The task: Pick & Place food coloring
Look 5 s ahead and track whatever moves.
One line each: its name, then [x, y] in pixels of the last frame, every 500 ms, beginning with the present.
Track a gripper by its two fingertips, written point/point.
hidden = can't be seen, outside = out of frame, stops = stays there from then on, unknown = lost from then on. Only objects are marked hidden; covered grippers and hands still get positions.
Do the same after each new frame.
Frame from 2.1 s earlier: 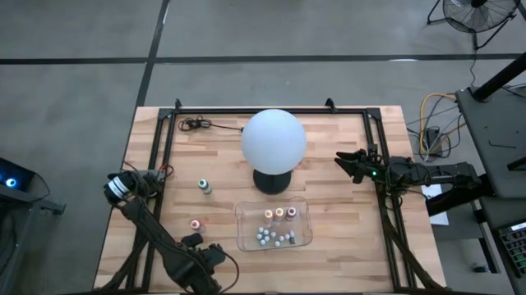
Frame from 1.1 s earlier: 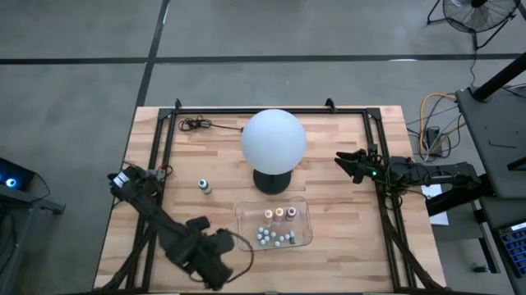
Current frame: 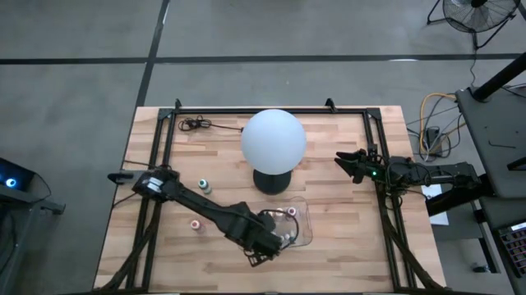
robot's left gripper: [253, 235]/[254, 237] [255, 234]/[256, 236] [257, 233]/[257, 235] [257, 236]/[258, 237] [257, 237]/[258, 240] [256, 234]/[260, 243] [254, 236]/[262, 253] [245, 230]/[254, 248] [221, 205]/[229, 223] [195, 179]/[202, 195] [198, 174]/[205, 188]

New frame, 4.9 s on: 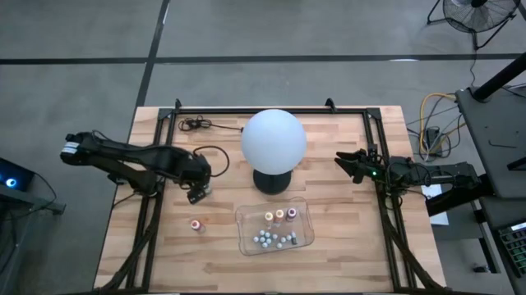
robot's left gripper: [195, 173]/[202, 187] [200, 177]/[207, 191] [203, 178]/[210, 192] [203, 180]/[208, 192] [205, 180]/[211, 192] [203, 180]/[208, 190] [205, 182]/[208, 187] [205, 181]/[207, 185] [204, 179]/[206, 184] [206, 198]/[209, 203] [234, 208]/[237, 214]

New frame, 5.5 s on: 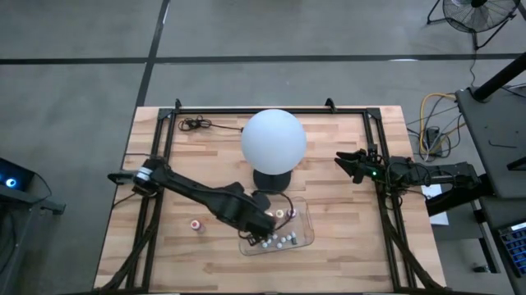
robot's left gripper: [251, 211]/[254, 216] [255, 213]/[258, 219] [258, 218]/[260, 223] [257, 216]/[261, 224] [253, 211]/[260, 228] [238, 213]/[248, 230] [216, 209]/[227, 225] [197, 206]/[208, 220] [201, 212]/[212, 226] [195, 219]/[204, 233] [195, 222]/[204, 235]

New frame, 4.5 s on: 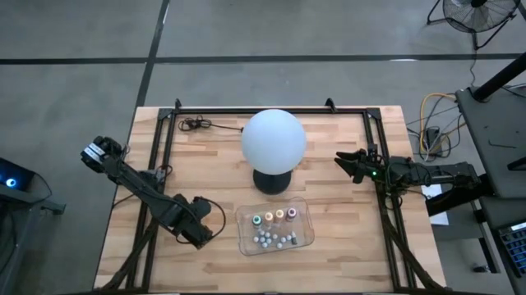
robot's left gripper: [195, 218]/[204, 232] [195, 221]/[204, 235] [197, 225]/[201, 231] [199, 227]/[202, 232] [205, 223]/[209, 228] [225, 216]/[229, 222] [241, 212]/[244, 219] [241, 213]/[245, 219] [244, 217]/[247, 223] [244, 221]/[247, 227] [245, 220]/[249, 230]

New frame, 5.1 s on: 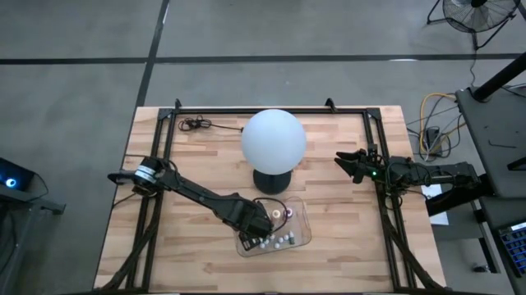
robot's left gripper: [244, 219]/[249, 231] [240, 213]/[247, 233] [243, 203]/[248, 225] [237, 180]/[244, 200] [217, 171]/[221, 190] [197, 177]/[202, 193] [197, 185]/[202, 198] [203, 184]/[206, 196] [204, 175]/[204, 188] [201, 160]/[205, 175] [187, 142]/[199, 152]

